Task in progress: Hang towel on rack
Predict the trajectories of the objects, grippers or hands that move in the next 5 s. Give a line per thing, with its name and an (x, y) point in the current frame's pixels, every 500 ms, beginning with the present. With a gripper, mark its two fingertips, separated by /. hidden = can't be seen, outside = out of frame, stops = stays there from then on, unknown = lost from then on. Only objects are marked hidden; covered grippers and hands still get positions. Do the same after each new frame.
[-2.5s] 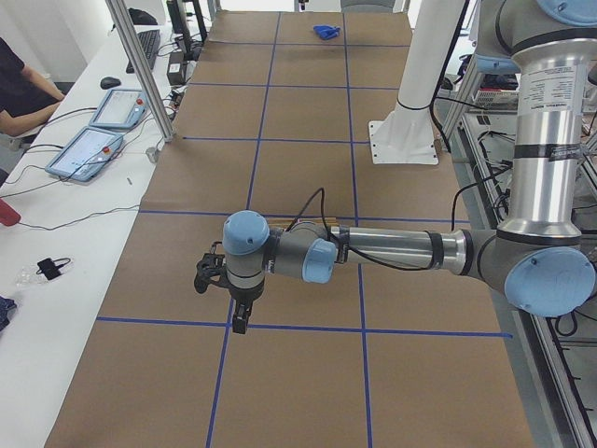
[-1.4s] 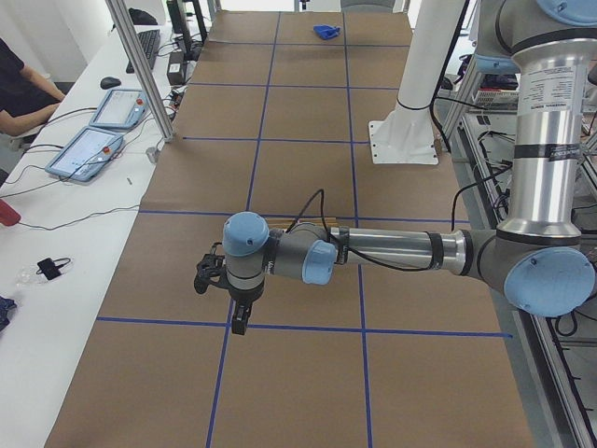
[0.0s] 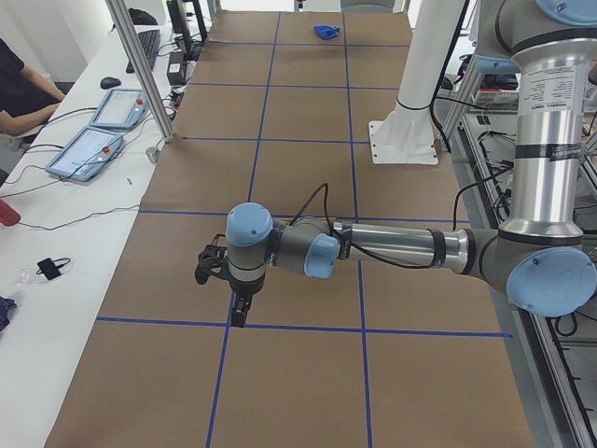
blue towel: (326, 32) (326, 32) (326, 32) (326, 32) (326, 32) (324, 32) (320, 32) (309, 31) (288, 30) (269, 30) (279, 51)
left gripper: (237, 327)/(239, 319) (241, 332)/(243, 325) (243, 335)/(244, 328) (243, 336)/(244, 328) (243, 336)/(244, 328) (241, 335)/(243, 327) (239, 333)/(241, 325) (234, 317)/(236, 310) (224, 278)/(226, 272) (216, 238)/(218, 233) (236, 186)/(237, 181)
right gripper: (299, 11)/(301, 10) (304, 12)/(306, 11) (308, 15)/(310, 14) (312, 21)/(313, 20) (315, 27)/(316, 25) (314, 28)/(315, 26) (311, 26)/(312, 24) (303, 22)/(303, 20) (286, 17)/(286, 15) (270, 13)/(271, 12) (278, 34)/(281, 34)

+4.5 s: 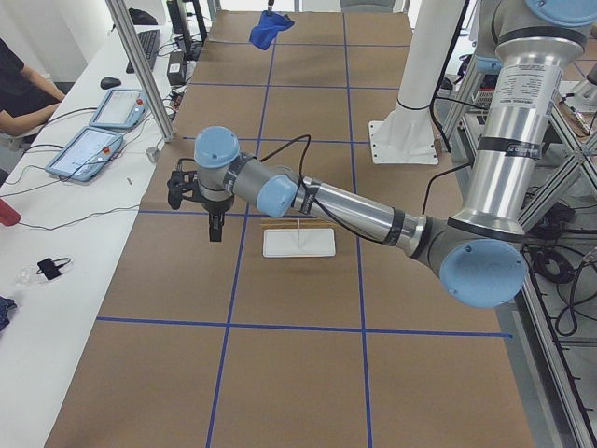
blue towel: (269, 29) (278, 50) (288, 70) (291, 82) (290, 88) (291, 89) (291, 90) (285, 105) (278, 121) (273, 138) (286, 174)
left gripper: (215, 242)/(216, 236) (234, 189)/(236, 184) (254, 136)/(255, 133) (263, 111)/(264, 108) (268, 101)/(268, 98) (270, 100)/(271, 97) (273, 98)/(274, 96) (268, 104)/(269, 102) (263, 110)/(264, 108) (259, 118)/(260, 116) (272, 158)/(273, 155)
right gripper: (270, 11)/(271, 10) (278, 33)/(280, 33) (286, 55)/(290, 55) (295, 64)/(300, 64) (301, 67)/(308, 67) (301, 67)/(309, 68) (301, 67)/(311, 68) (299, 60)/(306, 59) (298, 51)/(302, 49) (295, 43)/(297, 40) (289, 37)/(291, 34)

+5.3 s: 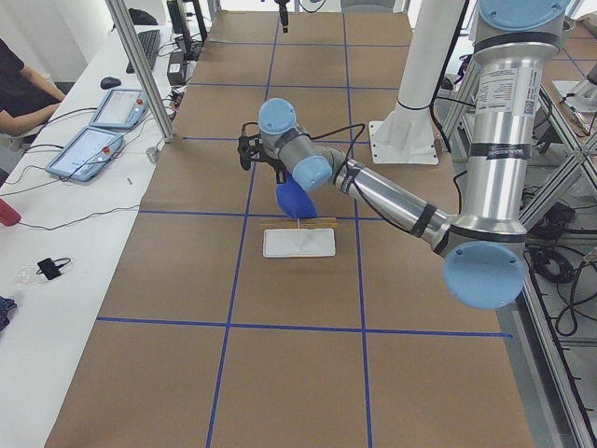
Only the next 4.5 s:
blue towel: (295, 199) (299, 215) (298, 217) stops
left gripper: (281, 184)/(282, 181) (282, 233)/(283, 230) (280, 254)/(282, 250) (279, 275)/(280, 270) (272, 294)/(274, 288) (250, 310)/(253, 303) (229, 325)/(232, 317) (227, 327)/(230, 320) stops
right gripper: (285, 33)/(286, 30) (285, 33)/(286, 30) (285, 32)/(286, 30) (285, 32)/(286, 29) (285, 29)/(287, 26) (286, 18)/(288, 16) (287, 7)/(289, 5) stops

